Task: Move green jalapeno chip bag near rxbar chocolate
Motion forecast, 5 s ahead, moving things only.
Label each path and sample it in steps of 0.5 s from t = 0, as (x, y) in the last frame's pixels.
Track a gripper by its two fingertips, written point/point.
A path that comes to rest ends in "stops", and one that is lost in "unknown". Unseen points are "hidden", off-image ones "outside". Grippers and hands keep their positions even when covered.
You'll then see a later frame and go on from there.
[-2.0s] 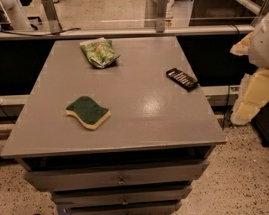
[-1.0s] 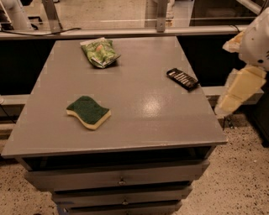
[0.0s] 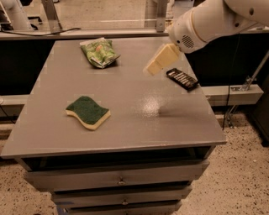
robot gripper with yellow fingers: (146, 73)/(167, 29) (143, 70)/(166, 29) (133, 65)/(158, 28) (122, 61)/(148, 28) (116, 59)/(140, 30) (112, 58)/(134, 32) (108, 58)/(129, 34) (101, 61)/(121, 38) (94, 64)/(113, 42) (93, 64)/(109, 46) (97, 59)/(105, 49)

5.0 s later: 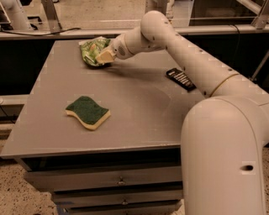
green jalapeno chip bag: (96, 51) (99, 51) (101, 52) (110, 52) (122, 52) (142, 51) (162, 50) (167, 52) (172, 54) (176, 55) (175, 56)
robot gripper with yellow fingers: (97, 59)/(105, 49) (101, 56)/(108, 48) (106, 53)/(111, 47) (116, 53)/(121, 48) (129, 55)/(134, 49) (149, 52)/(154, 47) (170, 50)/(174, 45) (173, 54)/(177, 48) (177, 58)/(181, 51) (178, 62)/(185, 52) (174, 66)/(189, 49)

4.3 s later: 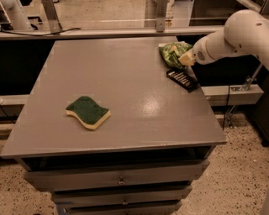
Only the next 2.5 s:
robot gripper with yellow fingers: (179, 60)/(184, 53) (175, 65)/(188, 50) (172, 69)/(192, 47) (173, 76)/(199, 47) (185, 87)/(213, 52) (192, 95)/(222, 56)

